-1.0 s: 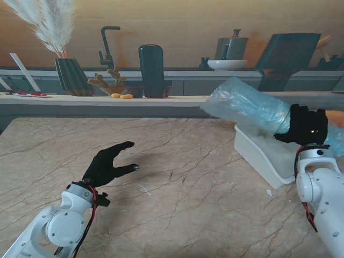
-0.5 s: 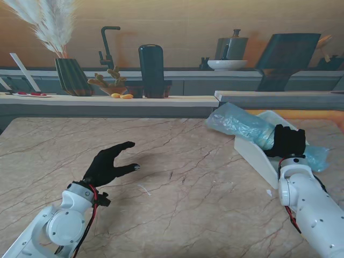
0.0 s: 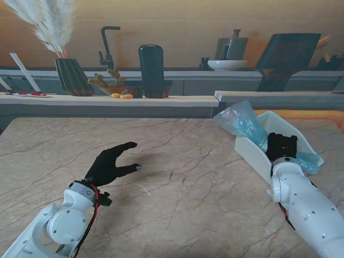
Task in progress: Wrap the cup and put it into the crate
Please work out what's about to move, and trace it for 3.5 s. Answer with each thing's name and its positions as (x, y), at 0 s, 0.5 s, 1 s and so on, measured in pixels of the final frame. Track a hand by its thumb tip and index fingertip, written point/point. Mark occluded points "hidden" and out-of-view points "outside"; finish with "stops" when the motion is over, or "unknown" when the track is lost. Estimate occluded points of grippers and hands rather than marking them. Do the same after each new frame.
cup in blue bubble wrap: (266, 139) (268, 142) (270, 144) stops
left hand: (141, 167)/(137, 144) (140, 166)/(136, 144) (139, 165)/(134, 144) (139, 165)/(135, 144) (139, 167)/(136, 145) (140, 171)/(139, 148) (141, 177)/(143, 152) (142, 179)/(144, 153)
right hand: (266, 154)/(271, 137) (265, 154)/(271, 133) (263, 154)/(271, 130) (257, 149)/(263, 123) (213, 159)/(214, 133) (189, 173)/(189, 146) (185, 187)/(183, 158) (186, 191)/(184, 160)

